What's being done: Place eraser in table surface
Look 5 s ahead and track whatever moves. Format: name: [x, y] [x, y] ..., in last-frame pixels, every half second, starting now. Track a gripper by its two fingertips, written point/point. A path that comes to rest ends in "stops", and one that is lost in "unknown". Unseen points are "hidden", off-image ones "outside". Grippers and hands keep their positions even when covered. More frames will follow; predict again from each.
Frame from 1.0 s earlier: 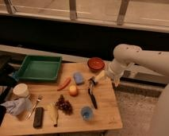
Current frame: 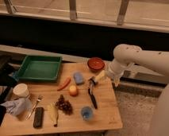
robot's right gripper: [98, 81]/[116, 85] [98, 81]/[116, 85] [98, 81]/[116, 85] [94, 82]/[112, 85] [75, 85]/[93, 85] [53, 94]/[72, 89] [52, 95]/[71, 89] [43, 100]/[62, 93] [34, 108]/[53, 99] [33, 110]/[52, 100] [30, 113]/[49, 104]

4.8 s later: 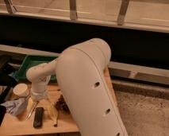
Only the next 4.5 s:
black rectangular eraser: [39, 117] [39, 117] [39, 117] [37, 120] [35, 122] [35, 122] [40, 110] [48, 98] [50, 91] [47, 95]
robot's right gripper: [32, 111]/[51, 102] [28, 116]/[47, 107] [27, 119]/[45, 110] [32, 116]/[42, 111] [37, 115]/[38, 114] [37, 114]/[39, 113] [42, 103]/[44, 103] [51, 91]/[52, 91] [55, 84]/[56, 83] [48, 89]/[55, 88]

